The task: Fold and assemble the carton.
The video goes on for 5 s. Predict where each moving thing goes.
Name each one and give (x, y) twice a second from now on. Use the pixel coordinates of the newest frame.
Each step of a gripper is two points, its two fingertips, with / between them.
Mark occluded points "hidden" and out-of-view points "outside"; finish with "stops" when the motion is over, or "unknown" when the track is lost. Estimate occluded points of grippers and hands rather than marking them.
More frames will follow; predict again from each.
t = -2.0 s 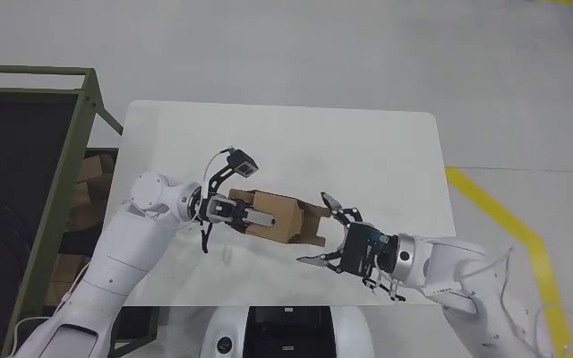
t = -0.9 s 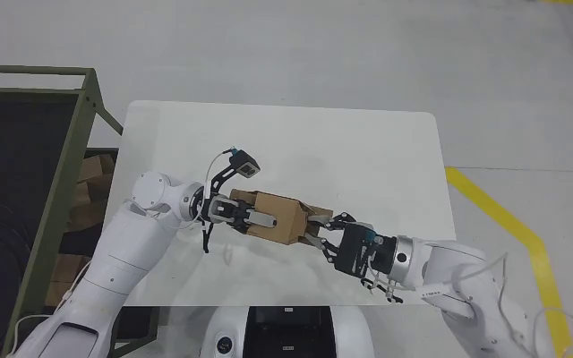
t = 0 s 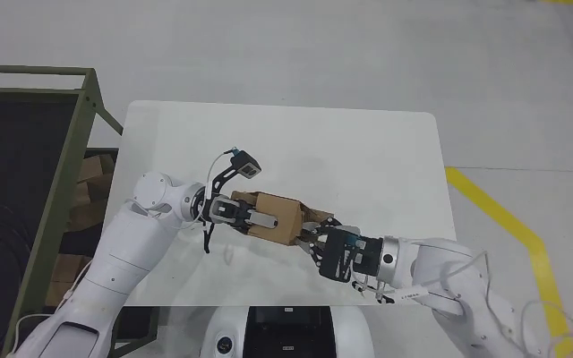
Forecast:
brown cardboard carton: (277, 219) (271, 224) (272, 223) (276, 222) (280, 222) (281, 225) (281, 229) (277, 230) (270, 230) stops
robot's left gripper: (278, 224)/(278, 224) (278, 223)/(277, 223) (278, 224)/(278, 224) (278, 225)/(278, 225) (279, 228)/(279, 228) (281, 233)/(281, 233) (280, 233)/(279, 233) (281, 236)/(281, 236) (281, 238)/(281, 238) (279, 235)/(279, 235) (278, 233)/(278, 233)
robot's right gripper: (288, 236)/(290, 230) (277, 238)/(278, 232) (276, 236)/(277, 230) (291, 234)/(294, 224) (318, 230)/(322, 217) (320, 217)/(324, 210) (310, 223)/(311, 220) (297, 229)/(297, 227) (291, 231)/(291, 229) (286, 235)/(287, 232) (294, 230)/(295, 226)

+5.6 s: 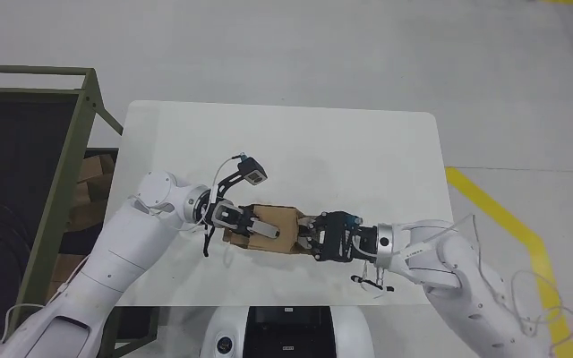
brown cardboard carton: (270, 229) (270, 229) (270, 223) (273, 213) (276, 210) (276, 211) (277, 212) (278, 214) (278, 219) stops
robot's left gripper: (280, 234)/(280, 234) (279, 234)/(279, 234) (277, 229)/(277, 229) (276, 216)/(276, 216) (282, 215)/(282, 215) (283, 217)/(283, 217) (283, 218)/(283, 218) (284, 221)/(284, 221) (285, 225)/(285, 225) stops
robot's right gripper: (285, 234)/(285, 229) (281, 235)/(282, 230) (285, 232)/(286, 226) (317, 215)/(319, 209) (321, 254)/(345, 190) (300, 236)/(340, 172) (290, 225)/(334, 166) (308, 226)/(351, 174) (310, 226)/(355, 178) (299, 231)/(341, 181) (290, 236)/(329, 182)

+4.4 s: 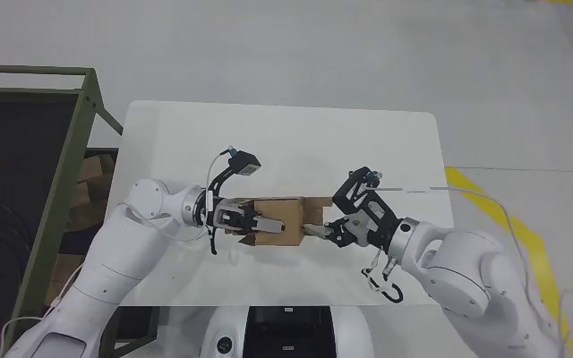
robot's left gripper: (285, 228)/(285, 228) (285, 228)/(285, 228) (285, 230)/(285, 230) (285, 230)/(285, 230) (284, 229)/(283, 229) (272, 226)/(272, 226) (274, 227)/(273, 227) stops
robot's right gripper: (302, 230)/(344, 181) (291, 235)/(331, 181) (287, 238)/(324, 183) (287, 240)/(318, 184) (309, 229)/(338, 180) (338, 252)/(333, 200) (323, 245)/(318, 197) (320, 250)/(313, 200) (316, 252)/(311, 202) (308, 233)/(309, 197) (311, 226)/(313, 203)

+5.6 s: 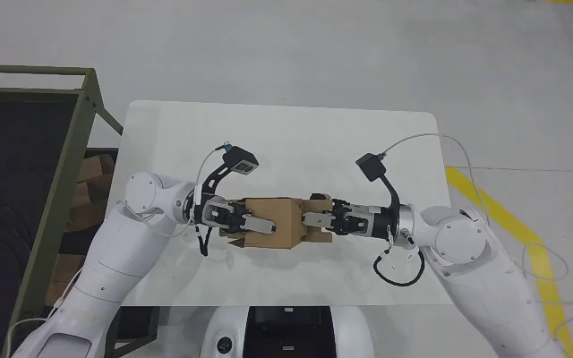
brown cardboard carton: (276, 222) (276, 222) (272, 222) (268, 222) (265, 222) (263, 222) (266, 222) (268, 222) (269, 220) (269, 219) (271, 215)
robot's left gripper: (277, 229)/(276, 229) (277, 229)/(276, 229) (277, 229)/(276, 229) (277, 229)/(276, 229) (277, 229)/(276, 229) (277, 229)/(276, 229) (281, 229)/(281, 229) (282, 228)/(282, 228) (281, 227)/(281, 227) (280, 226)/(280, 226) (289, 220)/(289, 220)
robot's right gripper: (304, 220)/(307, 205) (303, 217)/(306, 207) (302, 216)/(303, 210) (298, 216)/(300, 209) (297, 223)/(297, 214) (291, 218)/(292, 211) (283, 220)/(284, 214) (281, 226)/(282, 218) (285, 226)/(287, 215) (308, 223)/(307, 210) (334, 237)/(327, 198)

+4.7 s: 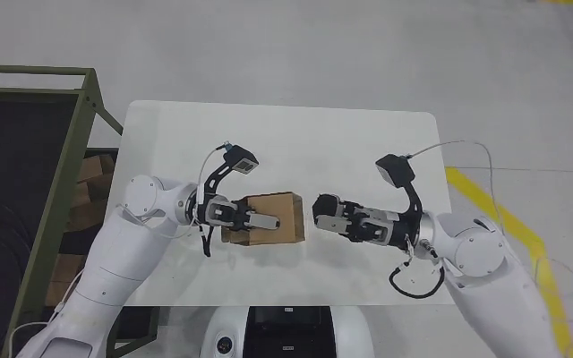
brown cardboard carton: (269, 218) (272, 213) (275, 211) (268, 205) (264, 204) (264, 204) (264, 203) (264, 204) hidden hidden hidden
robot's left gripper: (281, 224)/(280, 224) (293, 217)/(293, 217) (293, 217)/(293, 217) (279, 221)/(279, 222) (276, 228)/(276, 228) (274, 227)/(274, 227) (263, 235)/(263, 235) (260, 224)/(260, 224) (264, 223)/(264, 224) (268, 219)/(268, 224) (272, 208)/(271, 237)
robot's right gripper: (316, 223)/(312, 207) (339, 239)/(331, 199) (339, 239)/(331, 199) (343, 236)/(337, 194) (351, 237)/(345, 196) stops

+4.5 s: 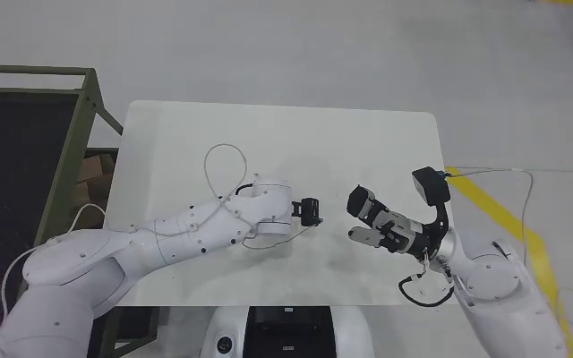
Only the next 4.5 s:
robot's left gripper: (268, 219)/(268, 224) (272, 208)/(271, 237) (273, 205)/(272, 243) (264, 176)/(264, 233) (250, 158)/(268, 219) (225, 158)/(253, 205) (219, 160)/(251, 199) (217, 173)/(250, 203) (217, 174)/(253, 201) (225, 172)/(260, 199)
robot's right gripper: (351, 237)/(345, 196) (351, 237)/(345, 196) (351, 237)/(345, 196) (349, 228)/(347, 193) (315, 227)/(340, 203) (300, 225)/(335, 204) (297, 217)/(336, 202) (291, 199)/(337, 196) (292, 201)/(339, 198) (284, 201)/(332, 197)

